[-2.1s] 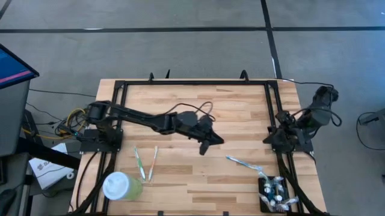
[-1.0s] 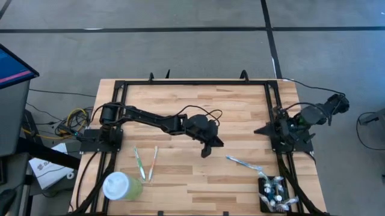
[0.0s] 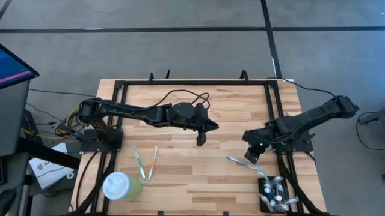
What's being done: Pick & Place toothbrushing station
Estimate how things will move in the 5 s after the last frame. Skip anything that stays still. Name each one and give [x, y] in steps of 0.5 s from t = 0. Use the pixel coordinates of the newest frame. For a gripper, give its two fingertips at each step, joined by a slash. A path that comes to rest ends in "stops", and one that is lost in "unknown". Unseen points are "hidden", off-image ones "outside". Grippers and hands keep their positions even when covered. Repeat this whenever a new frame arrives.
wrapped blue toothbrush: [244, 163] [244, 163] [244, 163] [244, 163] [244, 163] [244, 163] [244, 163] [243, 161] [236, 152] [227, 142] [224, 137]
robot's left gripper: [218, 126]/[219, 127] [218, 126]/[218, 128] [216, 127]/[216, 129] [216, 127]/[216, 129] [216, 127]/[216, 129] [216, 127]/[216, 129] [216, 127]/[216, 129] [214, 128]/[215, 129] [208, 130]/[208, 131] [208, 133]/[208, 140] [208, 131]/[208, 138]
robot's right gripper: [248, 157]/[248, 157] [249, 161]/[249, 161] [249, 167]/[250, 158] [248, 170]/[249, 160] [247, 170]/[248, 160] [247, 166]/[248, 159] [247, 161]/[247, 159] [249, 159]/[249, 159] [241, 154]/[241, 154] [232, 145]/[232, 144] [226, 138]/[226, 137]

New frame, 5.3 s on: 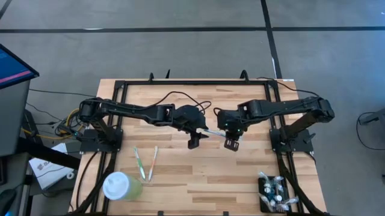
wrapped blue toothbrush: [223, 134] [222, 134] [222, 134] [222, 134] [222, 134] [223, 134] [226, 131] [226, 121] [217, 106] [209, 92] [203, 82]
robot's left gripper: [208, 129]/[208, 137] [208, 129]/[208, 135] [208, 131]/[209, 134] [209, 131]/[209, 134] [209, 132]/[209, 133] [208, 133]/[209, 134] [210, 133]/[210, 134] [207, 122]/[207, 122] [202, 110]/[202, 110] [195, 101]/[195, 101] [189, 102]/[189, 102]
robot's right gripper: [227, 137]/[227, 137] [227, 137]/[227, 136] [227, 137]/[227, 136] [227, 136]/[227, 136] [226, 136]/[227, 135] [219, 127]/[220, 119] [228, 104]/[229, 96] [252, 92]/[252, 85] [250, 87]/[250, 80] [235, 85]/[233, 76] [226, 84]/[227, 75]

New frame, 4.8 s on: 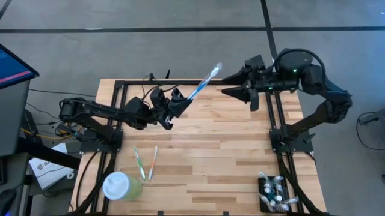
wrapped blue toothbrush: [204, 83] [201, 82] [198, 81] [195, 80] [195, 83] [202, 88] [208, 87] [213, 88] stops
robot's left gripper: [192, 100]/[192, 100] [189, 102]/[189, 102] [188, 101]/[188, 102] [187, 100]/[186, 100] [186, 101]/[186, 102] [194, 105]/[194, 106] [199, 106]/[200, 106] [204, 107]/[204, 107] stops
robot's right gripper: [222, 92]/[222, 83] [223, 89]/[223, 79] [225, 93]/[226, 86] [240, 100]/[236, 91] [239, 105]/[234, 99] [232, 88]/[226, 83] [226, 86]/[221, 82] [220, 86]/[216, 82] [218, 89]/[214, 86] [221, 84]/[216, 81] [220, 85]/[216, 82]

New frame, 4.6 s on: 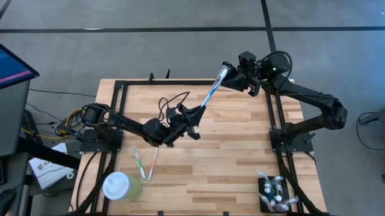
wrapped blue toothbrush: [215, 88] [214, 88] [215, 90] [219, 97] [245, 111] [264, 124] [280, 138] [290, 149] [290, 156] [290, 161] [290, 162]
robot's left gripper: [205, 105]/[205, 105] [205, 105]/[205, 105] [205, 105]/[206, 107] [192, 100]/[200, 108] [180, 96]/[190, 104] [182, 102]/[191, 109] stops
robot's right gripper: [221, 84]/[216, 81] [219, 85]/[216, 82] [218, 84]/[217, 84] [220, 88]/[219, 88] [245, 104]/[244, 104] [274, 128]/[274, 128] [294, 139]/[293, 139] [294, 147]/[294, 147] [294, 155]/[294, 155] [291, 158]/[291, 158] [289, 158]/[289, 157]

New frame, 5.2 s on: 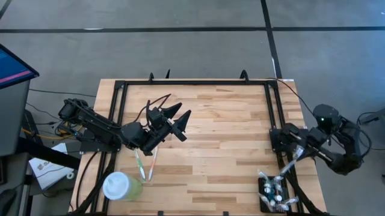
wrapped blue toothbrush: [291, 163] [311, 166] [300, 162] [298, 165] [298, 166] [309, 168] [308, 165] [279, 154] [271, 146] [265, 129] [259, 115]
robot's left gripper: [182, 103]/[190, 110] [182, 103]/[190, 110] [183, 105]/[190, 111] [184, 109]/[190, 114] stops
robot's right gripper: [293, 160]/[293, 159] [313, 166]/[313, 166] [305, 160]/[305, 160] [302, 164]/[302, 163] [300, 163]/[300, 163] [313, 167]/[313, 167] [310, 167]/[310, 167] [279, 152]/[279, 152] [272, 147]/[272, 147] [266, 134]/[265, 134] [262, 108]/[262, 108]

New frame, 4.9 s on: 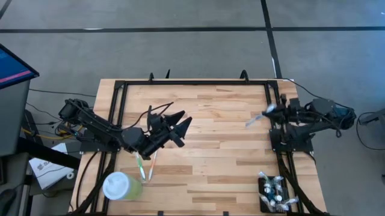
wrapped blue toothbrush: [260, 116] [252, 113] [238, 138] [242, 161] [263, 168] [275, 169] [289, 175] [286, 172] [289, 173] [286, 175] [284, 176]
robot's right gripper: [262, 114]/[262, 114] [251, 113]/[251, 113] [234, 135]/[234, 135] [242, 162]/[242, 162] [263, 167]/[263, 167] [275, 167]/[275, 167] [293, 175]/[292, 175] [290, 171]/[289, 171] [292, 172]/[292, 172] [300, 162]/[299, 162] [293, 171]/[293, 171]

